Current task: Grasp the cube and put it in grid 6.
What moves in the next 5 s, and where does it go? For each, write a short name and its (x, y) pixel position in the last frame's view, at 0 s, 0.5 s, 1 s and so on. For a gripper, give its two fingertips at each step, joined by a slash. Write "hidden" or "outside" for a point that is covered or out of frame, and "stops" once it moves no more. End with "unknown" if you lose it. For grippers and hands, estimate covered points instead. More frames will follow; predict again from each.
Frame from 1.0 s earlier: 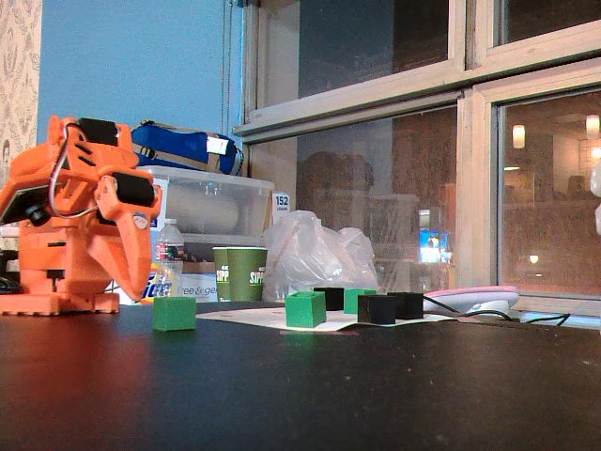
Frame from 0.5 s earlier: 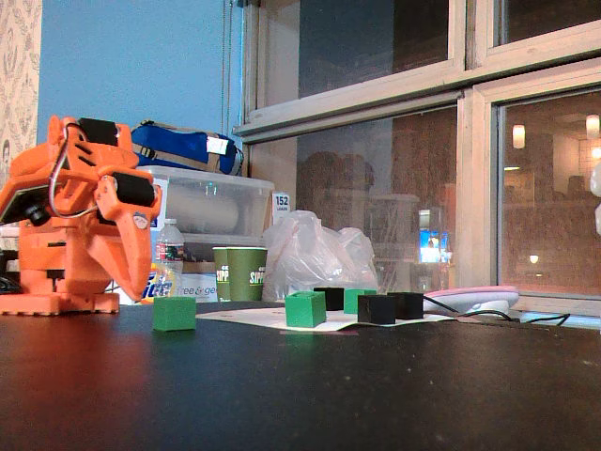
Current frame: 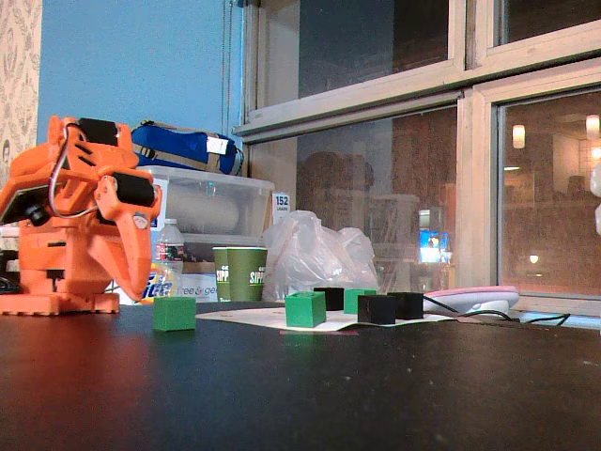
green cube: (174, 314) (174, 314) (174, 314) (174, 314) (174, 314) (174, 314) (174, 314) (174, 314) (174, 314) (174, 314) (161, 312)
orange gripper: (134, 301)/(139, 300) (134, 301)/(139, 300) (135, 288)/(140, 287) (137, 255)/(142, 255) (139, 223)/(144, 223) (145, 201)/(158, 196) (152, 183)/(175, 170) (152, 226)/(180, 227) (165, 262)/(197, 265) (158, 289)/(189, 294) (146, 314)/(163, 320)

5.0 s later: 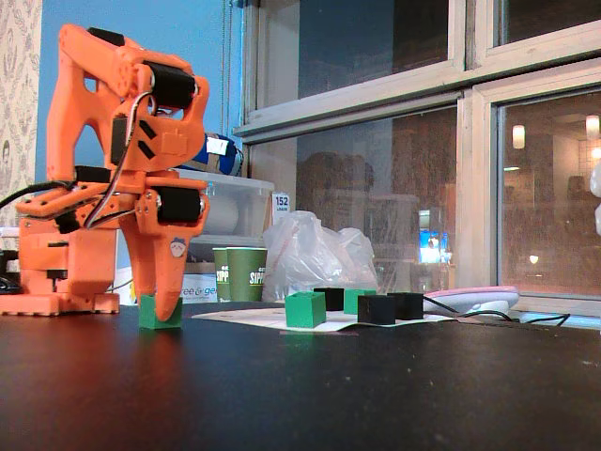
green cube: (161, 312) (163, 286) (199, 212) (269, 193) (267, 230) (244, 254) (246, 276) (249, 298) (250, 307) stops
orange gripper: (146, 314)/(163, 320) (150, 286)/(167, 297) (182, 213)/(207, 216) (254, 203)/(286, 196) (248, 236)/(282, 234) (227, 256)/(259, 260) (228, 271)/(264, 274) (229, 286)/(269, 287) (223, 264)/(265, 260) (199, 202)/(241, 191) (147, 203)/(177, 186)

